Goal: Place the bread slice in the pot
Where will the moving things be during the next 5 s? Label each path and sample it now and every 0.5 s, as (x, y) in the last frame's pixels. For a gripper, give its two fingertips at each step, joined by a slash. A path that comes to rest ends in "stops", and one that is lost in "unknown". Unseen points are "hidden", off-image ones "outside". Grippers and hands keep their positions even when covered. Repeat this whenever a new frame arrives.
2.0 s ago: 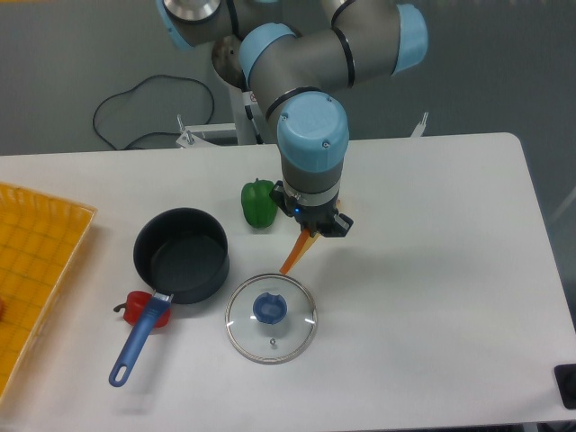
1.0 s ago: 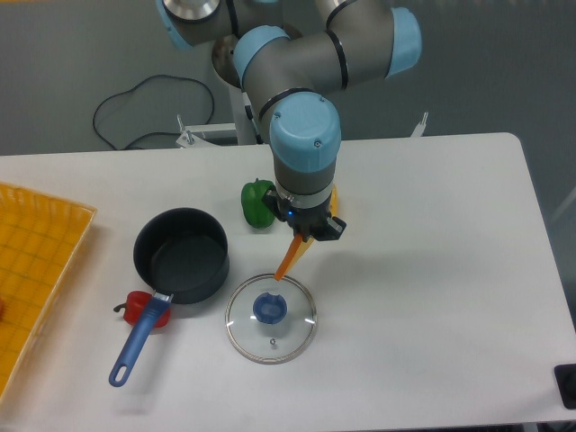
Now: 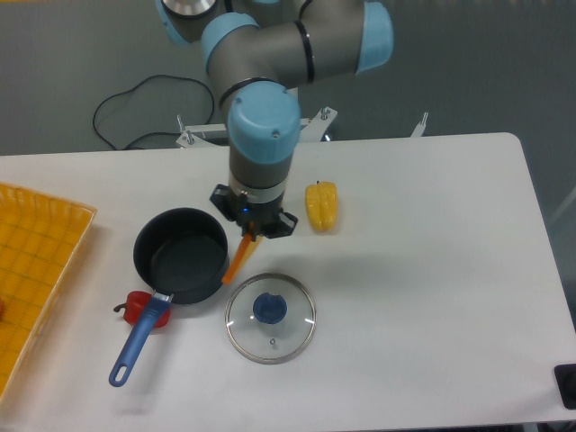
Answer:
orange-yellow bread slice: (249, 242) (198, 238) (162, 219) (133, 201) (130, 200) (137, 207) (145, 217) (150, 230) (159, 235) (164, 238) (164, 239)
gripper: (266, 236)/(254, 231) (209, 236)/(197, 231) (171, 213)/(159, 208) (139, 199)/(127, 193) (138, 198)/(127, 193) (145, 209)/(135, 204) (157, 218)/(146, 213) (167, 241)/(156, 236) (185, 245)/(174, 240) (191, 249)/(180, 244) (193, 250)/(181, 245)

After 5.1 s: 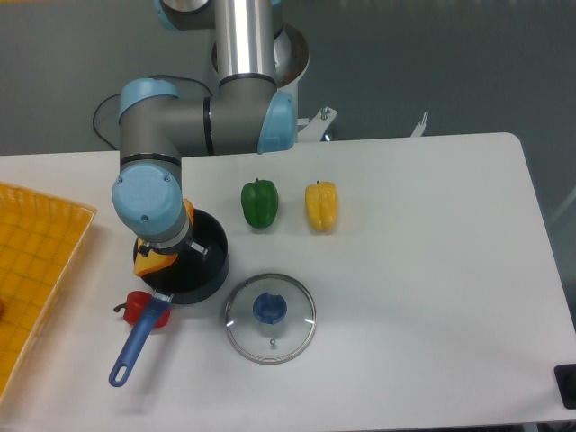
orange-yellow bread slice: (164, 239) (164, 239) (164, 239) (165, 240) (167, 241) (169, 242) (171, 243) (173, 244) (172, 246) (176, 247) (180, 255)
gripper: (193, 250)/(181, 245) (195, 252)/(183, 246) (197, 252)/(184, 246) (204, 254)/(190, 247) (204, 254)/(190, 248) (205, 256)/(190, 250) (211, 259)/(197, 253) (213, 262)/(198, 256) (215, 263)/(195, 255) (215, 263)/(195, 254) (210, 257)/(187, 247)

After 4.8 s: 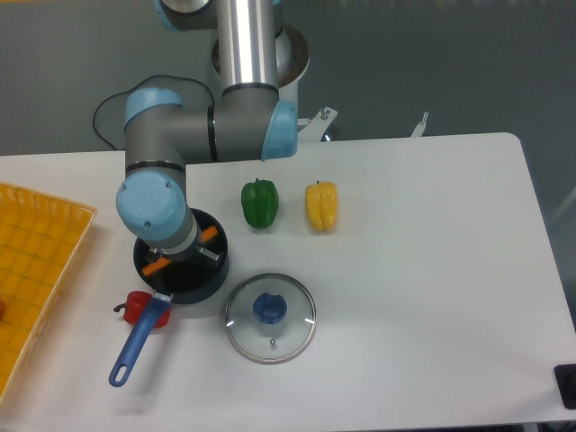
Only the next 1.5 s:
orange-yellow bread slice: (179, 250) (183, 264) (183, 265) (187, 261)
gripper: (210, 257)/(188, 247) (219, 256)/(183, 240) (224, 256)/(178, 236) (254, 259)/(216, 226)

